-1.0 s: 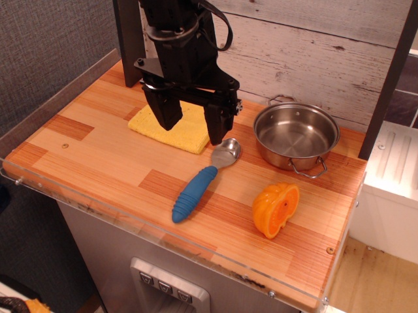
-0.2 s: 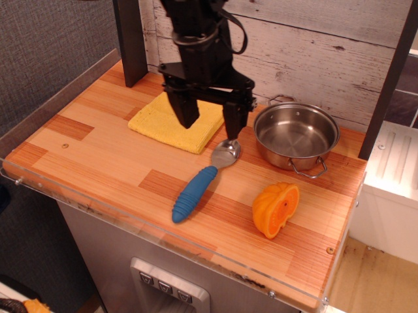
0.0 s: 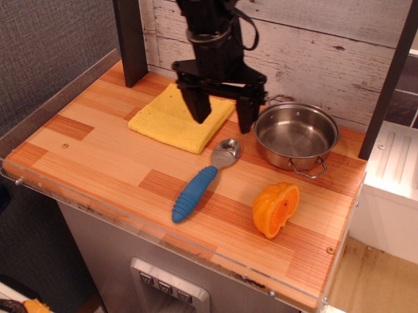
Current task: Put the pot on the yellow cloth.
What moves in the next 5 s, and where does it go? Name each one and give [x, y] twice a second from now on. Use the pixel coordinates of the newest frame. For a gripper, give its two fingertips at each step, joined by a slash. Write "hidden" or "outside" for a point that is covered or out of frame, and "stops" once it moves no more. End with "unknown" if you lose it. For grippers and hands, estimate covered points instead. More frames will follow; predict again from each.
steel pot: [296, 136] [296, 136] [296, 136] [299, 137] [306, 134] [260, 104] [214, 73] [191, 95] [180, 100] [178, 105] [178, 105]
black robot gripper: [201, 123]/[245, 133] [229, 117]/[275, 124] [238, 130]/[281, 140] [252, 136]/[271, 141] [261, 136]/[270, 136] [216, 108]/[225, 108] [170, 80]/[180, 80] [150, 101]/[160, 99] [140, 105]/[150, 104] [133, 104]/[158, 105] [121, 67]/[163, 73]

